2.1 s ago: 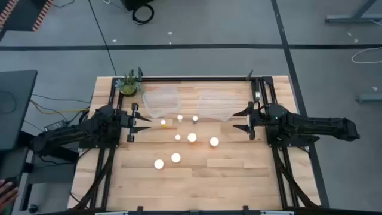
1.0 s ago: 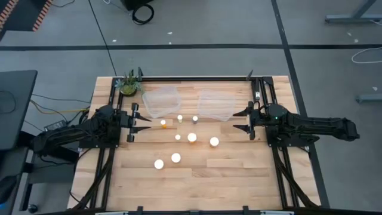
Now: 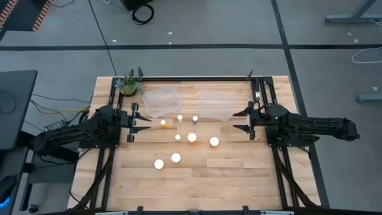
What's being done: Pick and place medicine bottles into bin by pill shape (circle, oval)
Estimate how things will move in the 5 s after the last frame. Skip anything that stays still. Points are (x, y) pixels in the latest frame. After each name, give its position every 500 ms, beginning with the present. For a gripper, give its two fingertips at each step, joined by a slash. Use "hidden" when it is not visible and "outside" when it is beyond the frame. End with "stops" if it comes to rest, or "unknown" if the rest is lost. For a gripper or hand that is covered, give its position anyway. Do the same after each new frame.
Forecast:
robot's right gripper: (233, 125)/(232, 115) (232, 120)/(233, 110) (232, 115)/(235, 106) (233, 114)/(234, 105) (230, 121)/(230, 113) (224, 130)/(225, 121) (215, 138)/(217, 128) (208, 143)/(211, 133) (206, 148)/(210, 136) (209, 148)/(212, 137) (212, 149)/(215, 138)

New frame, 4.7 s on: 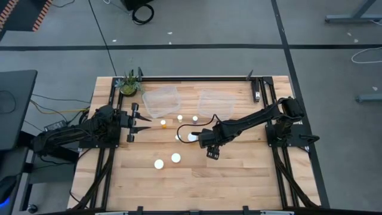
robot's right gripper: (211, 149)/(215, 137) (213, 148)/(216, 139) (213, 140)/(217, 132) (214, 122)/(218, 114) (218, 109)/(223, 102) (223, 107)/(228, 100) (221, 106)/(226, 100) (221, 106)/(226, 100) (221, 107)/(228, 100) (218, 104)/(225, 97) (206, 113)/(211, 104)

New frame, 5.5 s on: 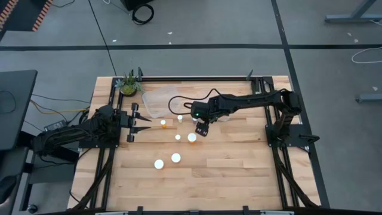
robot's right gripper: (199, 127)/(204, 117) (189, 136)/(193, 125) (187, 140)/(188, 129) (188, 145)/(188, 132) (191, 146)/(192, 134) (191, 142)/(192, 134) (196, 135)/(197, 126) (202, 119)/(204, 111) (205, 105)/(207, 97) (207, 103)/(210, 97) (209, 106)/(213, 99)

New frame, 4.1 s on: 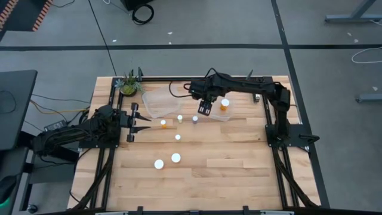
robot's right gripper: (205, 105)/(208, 97) (208, 103)/(211, 97) (208, 106)/(212, 99) (207, 101)/(212, 93) (195, 117)/(198, 108) (179, 141)/(180, 131) (172, 159)/(171, 148) (173, 165)/(171, 153) (175, 164)/(173, 153) (176, 159)/(175, 150) (183, 139)/(183, 130)

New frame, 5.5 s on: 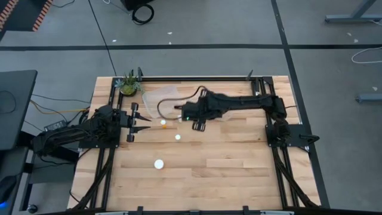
robot's left gripper: (151, 121)/(151, 127) (151, 121)/(151, 127) (151, 121)/(151, 127) (151, 121)/(151, 127) (151, 121)/(151, 127) (151, 121)/(151, 127) (151, 121)/(151, 127) (151, 121)/(151, 127) (151, 121)/(151, 127) (150, 118)/(149, 125) (149, 109)/(149, 113)
robot's right gripper: (198, 114)/(201, 105) (206, 104)/(211, 97) (203, 103)/(208, 96) (205, 107)/(209, 100) (210, 112)/(214, 105) (208, 109)/(213, 102) (199, 109)/(204, 101) (201, 120)/(204, 111) (206, 127)/(208, 116) (217, 124)/(218, 113) (226, 123)/(227, 112)

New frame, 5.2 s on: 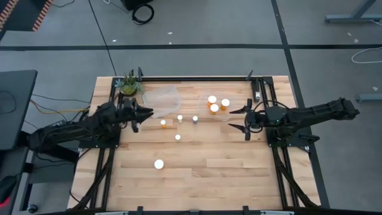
robot's left gripper: (153, 110)/(154, 113) (161, 118)/(161, 120) (162, 119)/(163, 123) (163, 118)/(164, 125) (165, 117)/(166, 127) (163, 119)/(165, 128) (164, 122)/(165, 127) (164, 122)/(165, 126) (168, 115)/(169, 119) (170, 98)/(172, 102) (169, 94)/(171, 98)

